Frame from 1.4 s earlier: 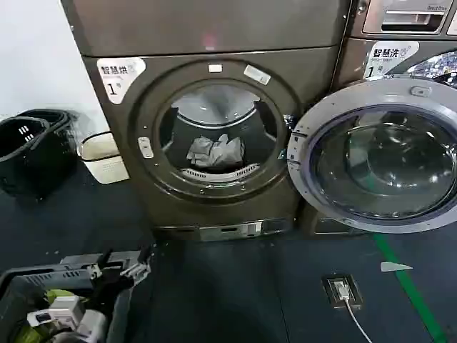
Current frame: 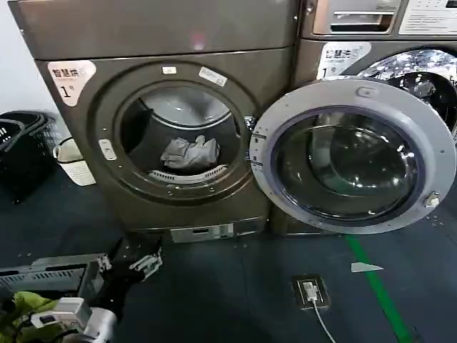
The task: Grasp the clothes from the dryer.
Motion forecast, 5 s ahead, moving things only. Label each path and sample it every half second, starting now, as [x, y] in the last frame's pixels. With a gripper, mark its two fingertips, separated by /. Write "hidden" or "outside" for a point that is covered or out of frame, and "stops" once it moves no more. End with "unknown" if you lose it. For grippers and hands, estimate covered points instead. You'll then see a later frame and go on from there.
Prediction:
gray garment: [190, 154] [182, 154] [176, 154] [176, 156] [179, 164] [183, 173] [185, 183] [183, 192] [179, 203] [178, 213] [178, 213]
black robot gripper: [122, 238]/[161, 238] [119, 243]/[158, 242] [118, 239]/[160, 239] [119, 233]/[161, 234] [120, 232]/[162, 233] [121, 230]/[163, 232] [125, 233]/[168, 234] [131, 231]/[170, 233] [129, 229]/[170, 229] [129, 226]/[171, 227] [131, 208]/[168, 208]

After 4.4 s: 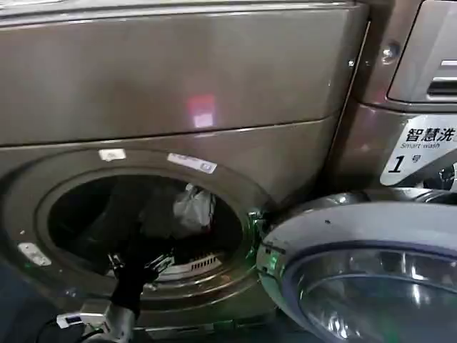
gray garment: [178, 213] [178, 213] [178, 213] [178, 213] [178, 213] [178, 213] [177, 214] [176, 213] [179, 205] [183, 191] [175, 186]
black robot gripper: [129, 229]/[171, 231] [131, 212]/[168, 212] [144, 188]/[175, 190] [156, 172]/[185, 175] [163, 172]/[191, 175] [165, 181]/[193, 185] [165, 192]/[189, 197] [170, 200]/[182, 204] [176, 193]/[182, 195] [176, 178]/[182, 179] [165, 175]/[171, 176]

